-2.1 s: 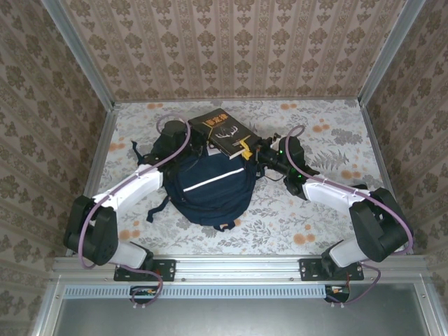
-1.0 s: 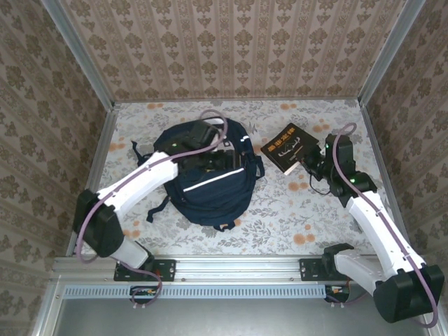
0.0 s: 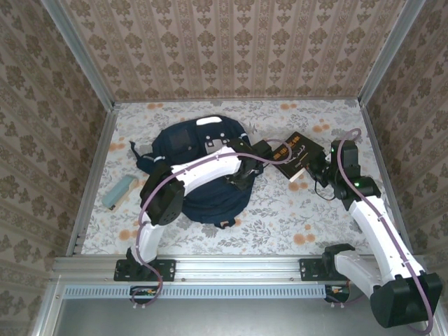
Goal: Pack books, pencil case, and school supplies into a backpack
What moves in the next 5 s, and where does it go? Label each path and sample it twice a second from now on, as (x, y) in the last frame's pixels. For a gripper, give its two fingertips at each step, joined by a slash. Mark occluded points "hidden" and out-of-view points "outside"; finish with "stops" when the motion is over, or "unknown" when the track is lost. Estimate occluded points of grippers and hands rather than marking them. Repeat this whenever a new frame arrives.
black book with orange title: (297, 155) (295, 156) (273, 163) (247, 163) (229, 157) (224, 154) (226, 157) (228, 160) (228, 160) (228, 160) hidden
navy blue backpack: (205, 169) (205, 165) (212, 161) (216, 161) stops
left gripper: (242, 188)/(238, 185) (240, 167)/(237, 164) (241, 154)/(238, 152) (242, 150)/(239, 148) (241, 149)/(237, 147) stops
right gripper: (305, 163)/(307, 167) (306, 165)/(308, 170) (286, 168)/(288, 172) (259, 167)/(262, 172) (242, 164)/(244, 169) (236, 162)/(239, 166) (242, 159)/(248, 170) (249, 160)/(259, 178) (247, 166)/(257, 182) (244, 169)/(253, 181) (242, 173)/(249, 178)

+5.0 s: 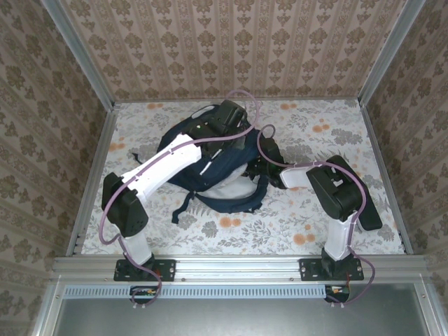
navy blue backpack: (214, 158) (225, 165) (242, 174) (242, 174) (244, 174) (240, 171) (235, 165) (233, 161) (234, 159) (239, 154) (242, 152)
left gripper: (239, 148)/(235, 146) (225, 149)/(218, 153) (200, 165)/(193, 176) (211, 163)/(199, 175) (213, 164)/(202, 176) (209, 173)/(199, 185) (209, 178)/(201, 189) (211, 182)/(205, 190) (215, 184)/(210, 190) (220, 181)/(217, 186) (222, 179)/(218, 184)
right gripper: (242, 173)/(249, 178) (260, 179)/(264, 184) (283, 181)/(286, 186) (292, 183)/(294, 188) (297, 180)/(300, 185) (281, 172)/(289, 181) (277, 157)/(284, 165) (272, 160)/(274, 167) (260, 178)/(260, 188) (235, 196)/(237, 205) (234, 195)/(237, 200)

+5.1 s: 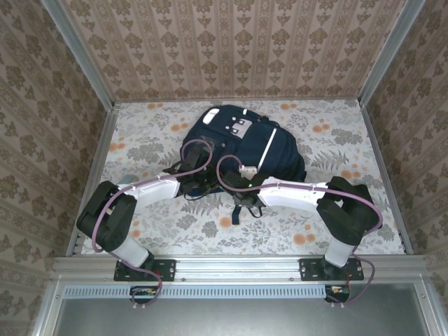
navy blue backpack: (242, 152) (242, 152) (243, 152) (241, 151) (238, 149) (237, 149) (237, 149) (237, 149) (235, 147) stops
left gripper: (222, 179)/(218, 184) (222, 179)/(218, 184) (224, 178)/(220, 183) (222, 177)/(218, 182) (215, 174)/(211, 179) (214, 174)/(210, 178) (214, 174)/(210, 178) (214, 174)/(210, 178) (208, 167)/(205, 172) (211, 166)/(200, 180) (217, 170)/(205, 185)
right gripper: (234, 194)/(237, 199) (237, 194)/(240, 198) (243, 192)/(247, 196) (261, 189)/(264, 193) (256, 187)/(261, 196) (250, 186)/(254, 195) (250, 187)/(253, 193) (250, 188)/(253, 192) (245, 188)/(248, 194) (236, 187)/(239, 193) (235, 187)/(238, 194)

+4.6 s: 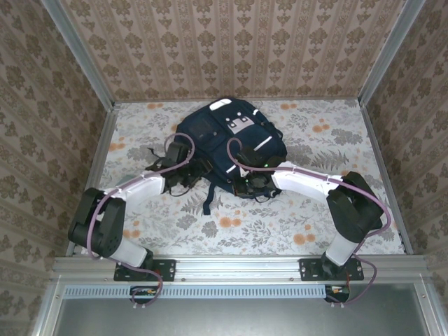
left gripper: (211, 167)/(199, 182) (218, 171)/(206, 186) (220, 175)/(211, 186) (219, 176)/(213, 184) (218, 176)/(215, 181) (222, 175)/(218, 180) stops
right gripper: (234, 186)/(237, 193) (235, 187)/(238, 194) (236, 187)/(239, 194) (245, 187)/(248, 194) (247, 187)/(250, 195) (226, 187)/(230, 195) (227, 186)/(232, 192) (235, 185)/(239, 191) (236, 184)/(240, 190) (228, 181)/(233, 186) (230, 182)/(235, 188)

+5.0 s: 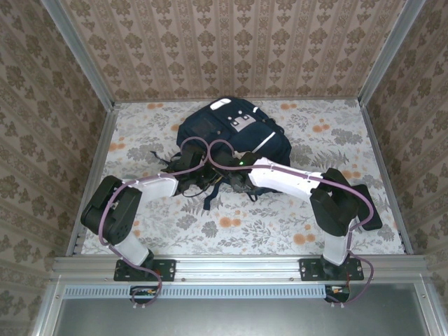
left gripper: (223, 174)/(219, 179) (223, 174)/(219, 179) (223, 175)/(219, 180) (222, 174)/(219, 179) (217, 174)/(213, 179) (216, 174)/(212, 178) (216, 174)/(212, 178) (216, 174)/(212, 178) (216, 174)/(212, 178) (214, 174)/(210, 178) (208, 175)/(205, 180)
right gripper: (230, 182)/(235, 188) (232, 183)/(237, 188) (232, 184)/(237, 189) (245, 185)/(249, 190) (251, 185)/(255, 192) (239, 185)/(243, 192) (236, 185)/(240, 192) (236, 186)/(240, 192) (236, 187)/(240, 192) (237, 187)/(241, 193) (251, 187)/(255, 192)

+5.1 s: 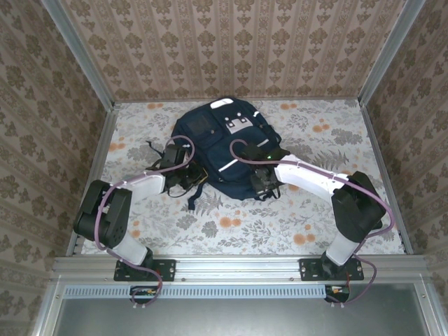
navy blue backpack: (227, 148) (220, 152) (218, 153) (220, 153) (227, 153) (234, 154) (238, 156) (241, 157) (242, 156) stops
left gripper: (207, 175)/(204, 180) (194, 175)/(183, 191) (192, 179)/(180, 196) (196, 183)/(188, 194) (197, 180)/(190, 189) (199, 176)/(192, 184) (205, 180)/(195, 192) (209, 183)/(199, 195) (208, 187)/(203, 193) (208, 189)/(204, 194) (210, 187)/(201, 197)
right gripper: (254, 187)/(258, 192) (220, 190)/(227, 195) (208, 192)/(216, 198) (213, 194)/(220, 199) (230, 196)/(235, 203) (247, 198)/(251, 206) (240, 199)/(244, 207) (237, 200)/(240, 208) (246, 196)/(250, 203) (265, 186)/(269, 191) (273, 177)/(277, 182)

